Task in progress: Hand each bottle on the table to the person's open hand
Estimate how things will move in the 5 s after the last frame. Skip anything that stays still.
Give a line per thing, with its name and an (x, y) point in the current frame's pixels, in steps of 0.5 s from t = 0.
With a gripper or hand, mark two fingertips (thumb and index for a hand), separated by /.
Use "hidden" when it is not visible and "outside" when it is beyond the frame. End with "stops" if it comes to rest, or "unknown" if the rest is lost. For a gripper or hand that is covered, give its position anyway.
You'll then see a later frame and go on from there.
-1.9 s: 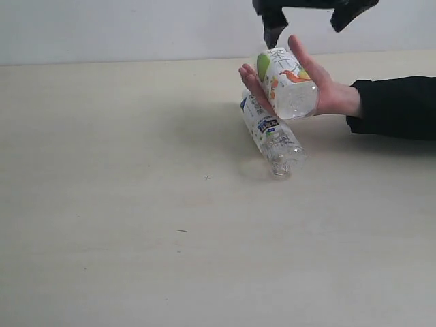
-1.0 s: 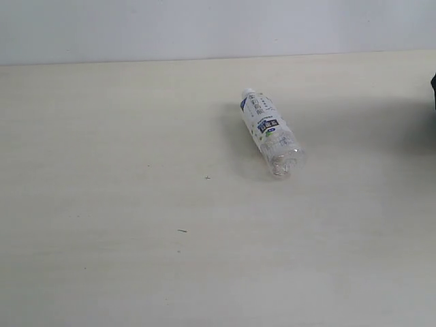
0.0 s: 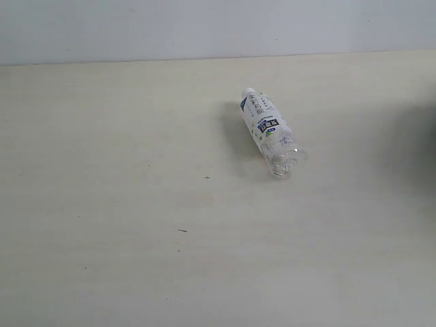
black robot gripper: outside outside outside outside outside outside outside outside (264, 147)/(305, 128) (261, 155)/(301, 137) (266, 154)/(296, 140)
person's hand: outside outside outside outside (287, 9)/(240, 24) (270, 22)/(229, 38) (269, 25)/(230, 39) (272, 23)/(232, 36) (275, 21)/(233, 33) stops

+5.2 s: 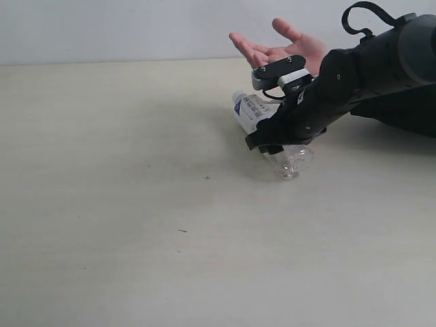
clear bottle with white and blue label: (272, 134) (278, 128) (292, 124) (313, 42) (276, 72) (274, 77) (280, 68) (283, 63) hidden hidden hidden
black robot gripper: (268, 153)/(294, 141) (270, 145)/(301, 133) (284, 140)/(322, 123) (311, 63)/(349, 49) (262, 87)/(301, 75) (260, 88)/(302, 76) (261, 62)/(318, 49) (262, 47)/(328, 33) outside (428, 232)/(426, 162) outside
person's hand: (275, 20)/(233, 33) (276, 19)/(234, 31) (280, 16)/(235, 27) (275, 31)/(232, 48) (276, 35)/(233, 62) (275, 34)/(235, 67) (280, 26)/(243, 59) (283, 21)/(249, 55) outside outside outside

